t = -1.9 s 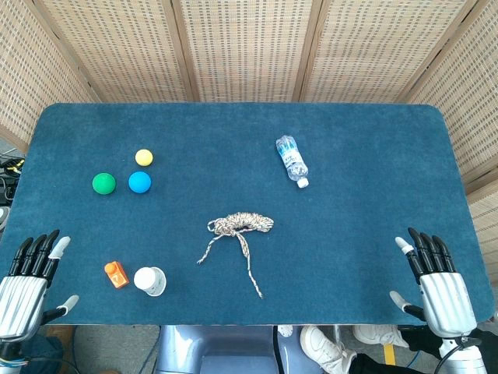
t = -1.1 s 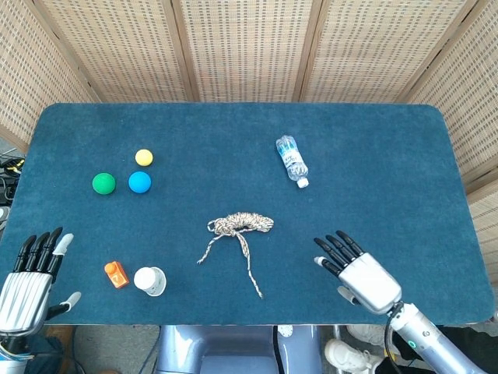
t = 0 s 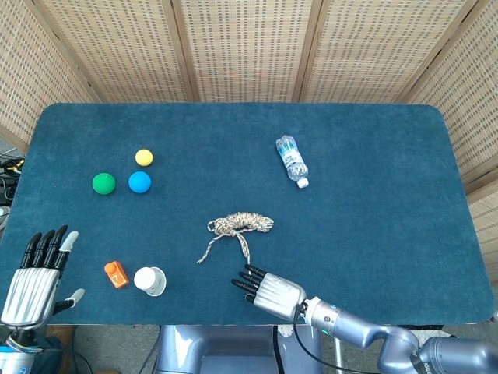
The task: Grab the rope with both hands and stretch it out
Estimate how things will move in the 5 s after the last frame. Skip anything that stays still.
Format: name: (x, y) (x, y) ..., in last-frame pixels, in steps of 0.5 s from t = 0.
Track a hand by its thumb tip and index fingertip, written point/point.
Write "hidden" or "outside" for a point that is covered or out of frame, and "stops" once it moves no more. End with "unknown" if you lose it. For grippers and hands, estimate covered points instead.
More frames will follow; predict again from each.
left robot hand: (83, 291)/(77, 232) (84, 291)/(78, 232) (84, 291)/(79, 232) (85, 291)/(80, 233) (86, 291)/(82, 233) (87, 293)/(84, 235) (87, 293)/(84, 235) (89, 292)/(86, 233) (92, 285)/(91, 228) (120, 260)/(124, 215) (158, 249)/(165, 215)
right robot hand: (248, 298)/(243, 288) (244, 298)/(240, 290) (246, 291)/(242, 284) (272, 269)/(267, 259) (285, 265)/(277, 254) (275, 270)/(270, 260) (276, 272)/(271, 262) (277, 271)/(273, 264) (276, 267)/(273, 262) stops

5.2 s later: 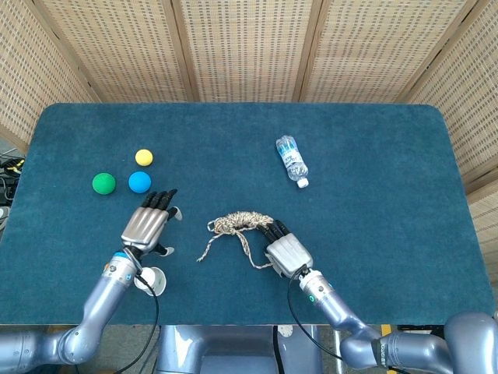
left robot hand: (173, 249)/(181, 218) (188, 263)/(196, 237) (191, 266)/(197, 244) (195, 265)/(199, 249) (198, 265)/(202, 251) (199, 265)/(202, 254) (199, 264)/(202, 256) (199, 260)/(202, 256) (193, 250)/(196, 246) (165, 233)/(168, 229) (129, 220)/(131, 217)
right robot hand: (274, 266)/(271, 262) (272, 266)/(269, 262) (273, 266)/(270, 262) (273, 266)/(270, 262) (273, 266)/(270, 262) (273, 266)/(270, 262) (274, 266)/(271, 262) (274, 266)/(271, 262) (275, 266)/(272, 261) (290, 252)/(287, 248) (318, 236)/(315, 231)

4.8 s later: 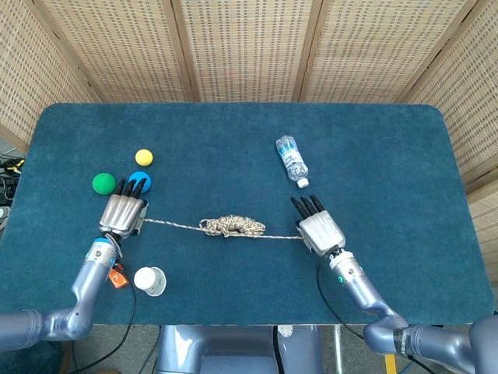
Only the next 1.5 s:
left robot hand: (142, 223)/(144, 219) (110, 217)/(112, 213) (107, 223)/(106, 191) (77, 228)/(63, 174)
right robot hand: (304, 240)/(301, 235) (338, 230)/(335, 226) (344, 233)/(331, 197) (364, 237)/(361, 187)

